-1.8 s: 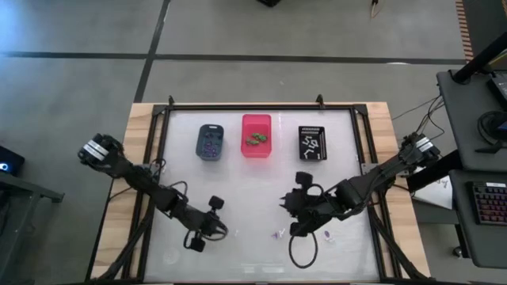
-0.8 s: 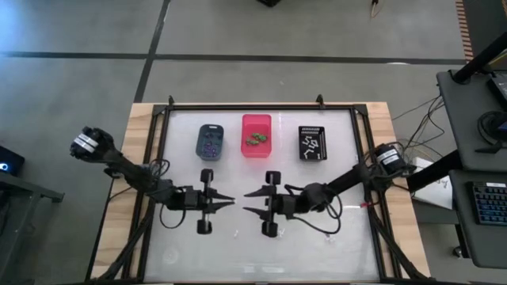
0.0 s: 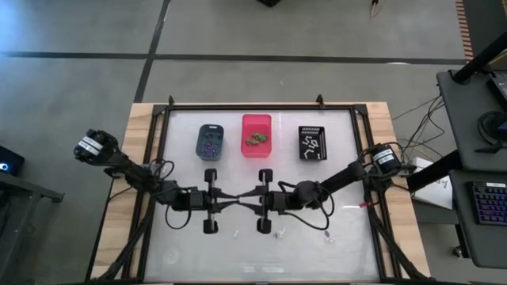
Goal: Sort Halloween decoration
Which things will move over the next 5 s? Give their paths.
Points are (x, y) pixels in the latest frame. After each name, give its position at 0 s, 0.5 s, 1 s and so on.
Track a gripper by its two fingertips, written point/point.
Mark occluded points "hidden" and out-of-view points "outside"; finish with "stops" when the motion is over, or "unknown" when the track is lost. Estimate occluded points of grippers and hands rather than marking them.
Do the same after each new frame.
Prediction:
small white bone: (238, 199) (237, 199) hidden hidden hidden hidden hidden hidden (307, 140) stops
robot's right gripper: (237, 201)/(237, 196) (237, 199)/(237, 198) (240, 179)/(240, 179) (303, 139)/(303, 139) (311, 137)/(314, 135) (268, 131)/(271, 129) (254, 138)/(255, 135) (270, 158)/(272, 155) (286, 184)/(287, 181) (290, 202)/(292, 199) (295, 215)/(296, 212)

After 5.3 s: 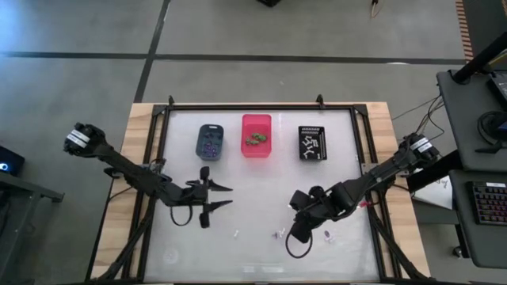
purple toy spider: (327, 234) hidden hidden hidden hidden hidden hidden hidden hidden (207, 146) (207, 146)
robot's left gripper: (233, 191)/(233, 201) (219, 183)/(219, 191) (219, 181)/(219, 190) (219, 180)/(219, 188) (219, 179)/(219, 188) (218, 176)/(218, 184) (208, 163)/(210, 171) (206, 161)/(207, 170) (207, 162)/(209, 171) (214, 171)/(215, 179) (223, 196)/(223, 203)
robot's right gripper: (296, 220)/(297, 217) (309, 237)/(311, 235) (328, 232)/(331, 230) (326, 235)/(329, 233) (325, 233)/(325, 233) (269, 187)/(269, 187) (225, 141)/(225, 141) (212, 131)/(212, 131) (212, 134)/(214, 131) (239, 148)/(241, 143) (258, 182)/(258, 175)

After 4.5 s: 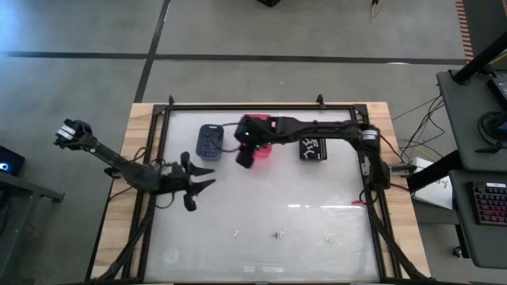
small white bone: (236, 234) (236, 234) (236, 234) hidden hidden hidden hidden (261, 241) (250, 229) (238, 216) (238, 216)
robot's left gripper: (214, 171)/(215, 179) (223, 196)/(223, 203) (225, 220)/(227, 226) (229, 224)/(233, 230) (234, 227)/(238, 234) (237, 233)/(237, 233) (247, 233)/(247, 233) (262, 241)/(262, 241) (244, 222)/(244, 222) (238, 216)/(238, 216) (238, 215)/(238, 215)
robot's right gripper: (239, 148)/(241, 143) (258, 182)/(258, 175) (283, 200)/(284, 193) (307, 209)/(307, 202) (308, 210)/(309, 203) (304, 227)/(304, 219) (296, 222)/(296, 215) (281, 228)/(281, 220) (259, 225)/(259, 217) (239, 221)/(240, 213) (236, 220)/(236, 213)

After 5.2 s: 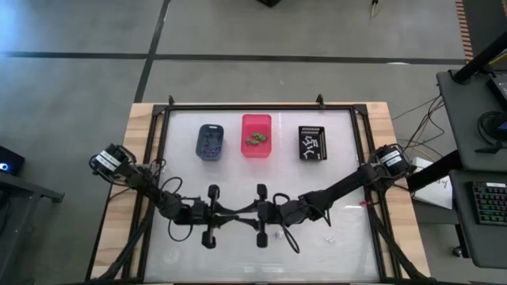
small white bone: (238, 215) (238, 215) (241, 207) hidden hidden hidden (313, 142) stops
robot's left gripper: (238, 215)/(238, 215) (238, 213)/(238, 216) (238, 207)/(238, 218) (232, 190)/(234, 202) (234, 180)/(238, 192) (231, 173)/(236, 185) (232, 175)/(237, 187) (230, 165)/(236, 176) stops
robot's right gripper: (235, 217)/(235, 212) (235, 214)/(235, 213) (241, 206)/(242, 206) (273, 173)/(274, 173) (310, 137)/(310, 137) (308, 136)/(312, 134) (292, 174)/(294, 172) (298, 215)/(298, 210) (288, 229)/(286, 224) (286, 232)/(284, 227) (285, 232)/(284, 231)

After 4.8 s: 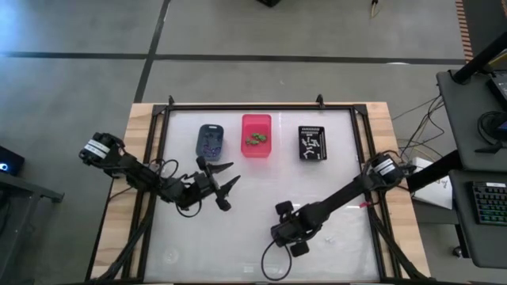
robot's left gripper: (234, 163)/(240, 175) (234, 164)/(240, 175) (237, 168)/(242, 180) (247, 194)/(247, 207) (250, 203)/(249, 216) (253, 215)/(251, 228) (270, 228)/(268, 240) (274, 229)/(273, 241) (277, 232)/(277, 242) (276, 234)/(276, 237) (273, 232)/(273, 234)
robot's right gripper: (285, 233)/(284, 230) (286, 230)/(286, 230) (295, 182)/(295, 182) (305, 137)/(305, 137) (307, 135)/(309, 133) (298, 150)/(301, 148) (298, 167)/(301, 164) (296, 174)/(299, 170) (296, 174)/(298, 171) stops

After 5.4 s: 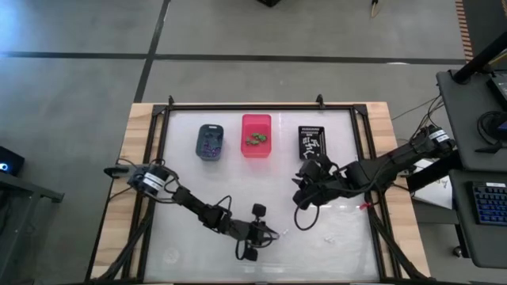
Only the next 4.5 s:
purple toy spider: (276, 237) (277, 238) (287, 254) (292, 265) (290, 264) stops
robot's left gripper: (277, 236)/(276, 239) (279, 234)/(278, 242) (279, 237)/(278, 238) (278, 237)/(278, 237) (275, 230)/(275, 230) (257, 215)/(257, 215) (247, 207)/(247, 207) stops
robot's right gripper: (294, 179)/(296, 176) (294, 180)/(296, 176) (294, 180)/(296, 176) (295, 188)/(296, 184) (302, 242)/(301, 239) (299, 277)/(298, 273) (301, 281)/(300, 278) (296, 275)/(296, 272) (291, 269)/(291, 266) (292, 274)/(292, 271)

